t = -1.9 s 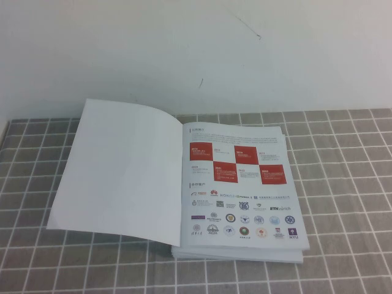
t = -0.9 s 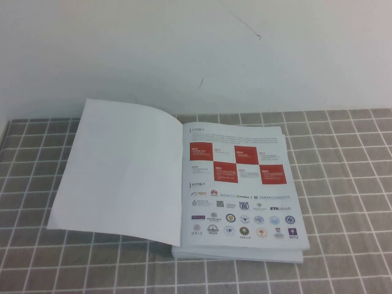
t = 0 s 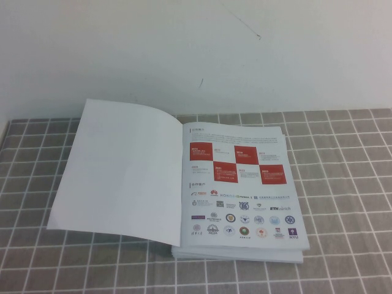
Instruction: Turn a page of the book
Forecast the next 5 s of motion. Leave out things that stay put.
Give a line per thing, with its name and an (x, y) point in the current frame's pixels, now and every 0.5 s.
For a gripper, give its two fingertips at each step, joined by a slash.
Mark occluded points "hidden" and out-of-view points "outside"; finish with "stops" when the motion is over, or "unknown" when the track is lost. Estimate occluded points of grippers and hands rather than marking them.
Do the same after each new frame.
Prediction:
robot's left gripper: outside outside outside outside outside outside outside outside outside outside (21, 146)/(21, 146)

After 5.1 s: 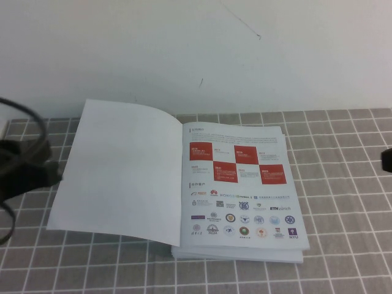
open white book: (178, 179) (178, 179) (183, 187) (177, 186) (172, 185) (169, 185) (176, 186) (173, 183) (171, 182) stops
robot's left gripper: (58, 143)/(58, 143) (154, 186)/(154, 186) (158, 218)/(158, 218) (159, 218)/(159, 218) (159, 215)/(159, 215) (166, 215)/(166, 215) (182, 218)/(182, 218) (181, 212)/(181, 212) (181, 211)/(181, 211) (181, 210)/(181, 210) (180, 206)/(180, 206)
robot's right gripper: (381, 161)/(381, 161) (304, 192)/(304, 192) (294, 204)/(308, 200) (280, 206)/(296, 204) (268, 195)/(283, 195) (271, 186)/(285, 186) (278, 190)/(294, 188) (271, 204)/(286, 204) (256, 175)/(270, 177) (258, 192)/(271, 193) (227, 166)/(237, 173)

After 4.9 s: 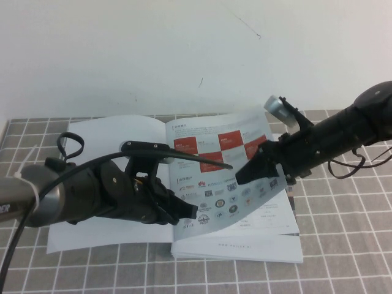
open white book: (171, 181) (171, 173) (172, 174) (173, 175) (168, 172) (168, 176) stops
robot's left gripper: (180, 209)/(180, 209) (185, 188)/(185, 188) (231, 224)/(231, 224) (208, 220)/(208, 220) (159, 217)/(159, 217) (150, 224)/(150, 224) (141, 238)/(141, 238) (149, 185)/(149, 185) (179, 153)/(179, 153) (153, 193)/(153, 193) (168, 178)/(168, 178)
robot's right gripper: (236, 180)/(247, 186) (203, 150)/(211, 156) (169, 143)/(178, 147) (155, 144)/(164, 148) (178, 143)/(186, 138) (237, 209)/(237, 209) (239, 208)/(239, 208) (273, 107)/(273, 107) (241, 168)/(241, 168) (239, 204)/(239, 204) (241, 168)/(241, 168)

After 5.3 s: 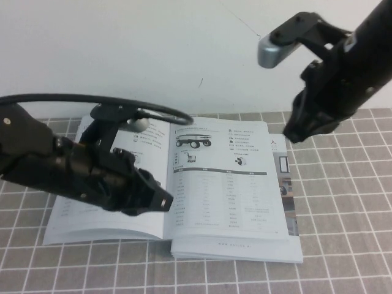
robot's left gripper: (170, 202)/(170, 202) (62, 143)/(62, 143) outside (25, 270)/(26, 270) (30, 293)/(30, 293) outside outside stops
robot's right gripper: (291, 135)/(291, 135) outside outside outside outside outside outside outside outside outside outside

